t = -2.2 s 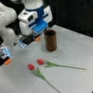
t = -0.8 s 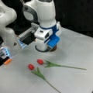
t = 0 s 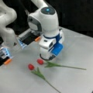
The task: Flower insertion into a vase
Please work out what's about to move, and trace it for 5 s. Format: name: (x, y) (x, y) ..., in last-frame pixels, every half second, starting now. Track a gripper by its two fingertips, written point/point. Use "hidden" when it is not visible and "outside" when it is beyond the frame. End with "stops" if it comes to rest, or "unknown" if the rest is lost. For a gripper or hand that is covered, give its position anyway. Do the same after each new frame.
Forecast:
red tulip: (59, 65) (59, 65) (59, 65) (59, 65) (59, 65) (59, 65) (59, 65) (58, 63) (57, 61) (51, 50) (47, 44)
gripper: (51, 58)/(58, 50) (53, 62)/(60, 54) (55, 66)/(61, 58) (56, 68)/(62, 60) (56, 69)/(62, 61) (57, 69)/(62, 63) (59, 68)/(61, 66) (60, 67)/(60, 67) (58, 62)/(58, 62) (51, 51)/(52, 51) (48, 45)/(48, 45)

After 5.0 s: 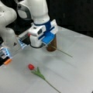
red tulip: (47, 44) (44, 36) (41, 30) (39, 23) (37, 17) (36, 14) (35, 13) (33, 14) (32, 14) (32, 15) (33, 15)
gripper: (48, 45)/(48, 45) (44, 37)/(44, 37) (42, 33)/(42, 32) (39, 24)/(40, 24) (38, 19)/(39, 19) (39, 15)/(39, 15) (36, 14)/(36, 14) (33, 15)/(33, 15) (32, 16)/(33, 16) stops

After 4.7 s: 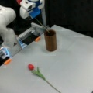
red tulip: (32, 15) (33, 16) (36, 16) (38, 19) (41, 22) (43, 24) (41, 27) (40, 30) stops
gripper: (32, 16)/(33, 16) (33, 16)/(34, 16) (35, 16)/(36, 16) (39, 20)/(39, 20) (41, 24)/(42, 24) (45, 27)/(45, 27) (47, 31)/(48, 30) (44, 34)/(51, 31) (44, 34)/(53, 29) (46, 35)/(55, 30) (50, 38)/(59, 33)

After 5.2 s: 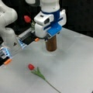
red tulip: (43, 78) (43, 78) (43, 78) (43, 78) (43, 78) (43, 78) (43, 78) (43, 78) (45, 78) (47, 77) (48, 77)
gripper: (48, 40)/(57, 34) (41, 47)/(51, 39) (32, 58)/(42, 50) (31, 67)/(41, 58) (35, 76)/(45, 68) (39, 82)/(48, 73) (41, 85)/(49, 76) (41, 85)/(50, 76) (45, 82)/(50, 76) (49, 79)/(49, 78) (49, 79)/(49, 78)

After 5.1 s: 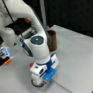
red tulip: (40, 30) hidden hidden hidden (40, 30) (40, 29) (40, 28) stops
red tulip: (48, 77) (49, 67) (49, 56) (49, 49) (48, 43) (49, 37) (49, 28) (48, 21) (46, 16) (39, 14) (36, 15)
gripper: (49, 78)/(49, 78) (48, 68)/(49, 67) (50, 57)/(50, 57) (49, 47)/(50, 47) (49, 45)/(49, 45) (49, 38)/(49, 38) (49, 29)/(49, 29) (50, 21)/(51, 20) (47, 17)/(48, 17) (39, 16)/(40, 15) (36, 17)/(37, 17)

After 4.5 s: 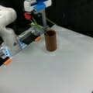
red tulip: (40, 28) (39, 28) (39, 29) (40, 29) (42, 28) (39, 29) (37, 30) (37, 29) (39, 31) (40, 32) (41, 33)
red tulip: (39, 14) (36, 15) (32, 15) (32, 17) (33, 17) (35, 17) (37, 18) (39, 20) (41, 23) (43, 25) (44, 25)
gripper: (39, 16)/(40, 15) (36, 17)/(37, 17) (33, 17)/(34, 17) (33, 19)/(33, 19) (34, 18)/(34, 18) (34, 17)/(35, 17) (36, 19)/(37, 18) (38, 20)/(39, 20) (42, 25)/(42, 24) (45, 28)/(45, 27) (45, 28)/(46, 28)

